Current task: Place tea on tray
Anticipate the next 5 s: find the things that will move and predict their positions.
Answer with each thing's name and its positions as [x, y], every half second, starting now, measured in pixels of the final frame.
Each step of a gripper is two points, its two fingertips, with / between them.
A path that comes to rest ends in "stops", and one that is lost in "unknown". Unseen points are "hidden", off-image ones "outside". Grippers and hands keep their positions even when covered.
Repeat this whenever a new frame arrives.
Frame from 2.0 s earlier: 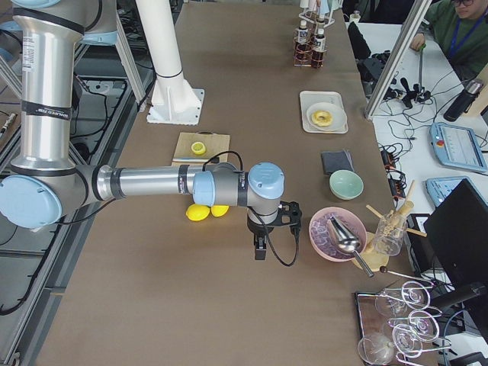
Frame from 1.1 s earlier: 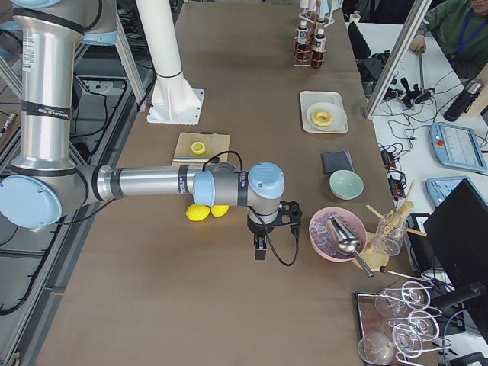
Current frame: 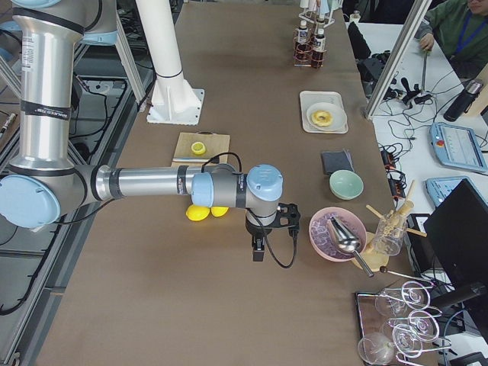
robot's left gripper: outside/[266, 2] outside/[267, 3] outside outside/[290, 1] [296, 12]/[294, 19] [302, 16]/[301, 23] [304, 20]/[303, 26] [304, 22]/[303, 28] [304, 23]/[303, 28] [304, 23]/[303, 28] [305, 21]/[304, 23]
robot's right gripper: [257, 230]/[257, 257] [257, 230]/[257, 256] [263, 226]/[265, 252] [275, 218]/[282, 243] [280, 210]/[289, 234] [281, 207]/[291, 231] stops

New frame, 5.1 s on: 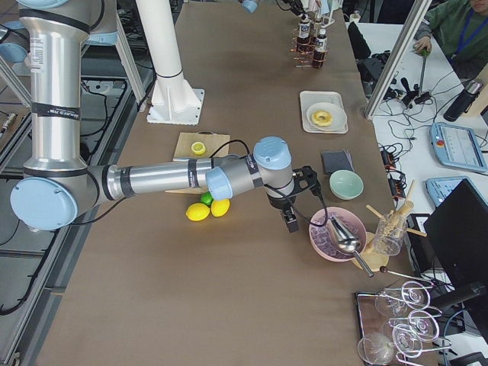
dark tea bottle with white cap: [303, 35] [303, 28] [302, 21] [294, 36] [282, 67] [272, 82] [265, 92] stops
robot's left gripper: [306, 19]/[305, 21] outside outside [303, 15]/[302, 17] [290, 48]/[289, 51] [276, 69]/[275, 73] [269, 76]/[267, 80] [269, 71]/[263, 79] [276, 52]/[270, 59] [285, 26]/[279, 33] [285, 5]/[278, 11]
robot's right gripper: [282, 206]/[292, 229] [282, 206]/[292, 229] [282, 204]/[292, 227] [286, 193]/[298, 215] [296, 163]/[311, 181] [297, 139]/[312, 155] [295, 131]/[311, 147] [295, 130]/[310, 145] [290, 110]/[304, 125] [275, 80]/[288, 94] [265, 68]/[278, 79]

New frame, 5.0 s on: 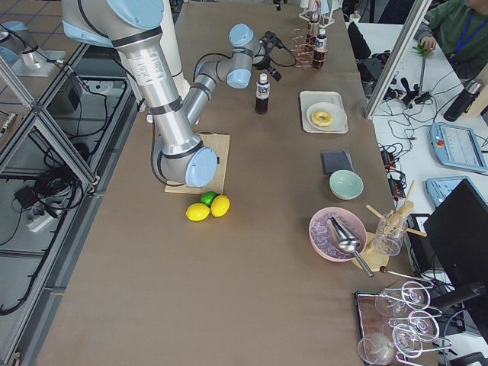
dark tea bottle with white cap: [262, 95] [262, 95] [263, 94] [265, 92] [267, 90] [278, 86] [300, 81] [316, 79] [319, 82] [322, 85] [323, 86]
robot's right gripper: [266, 69]/[279, 80] [261, 67]/[272, 77] [260, 71]/[270, 79] [259, 73]/[268, 81] [263, 75]/[267, 78] [275, 64]/[279, 67] [299, 58]/[303, 61] [321, 59]/[324, 63] [325, 63]/[329, 67] stops

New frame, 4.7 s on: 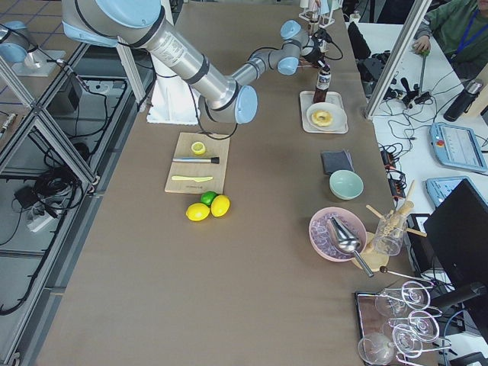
robot's left gripper: outside/[279, 3] outside/[278, 3] outside/[277, 2] outside/[273, 0] outside outside stops
robot's right gripper: [325, 67]/[328, 70] [325, 63]/[329, 69] [325, 63]/[331, 77] [317, 110]/[319, 127] [291, 168]/[292, 189] [257, 235]/[257, 260] [251, 257]/[249, 286] stops

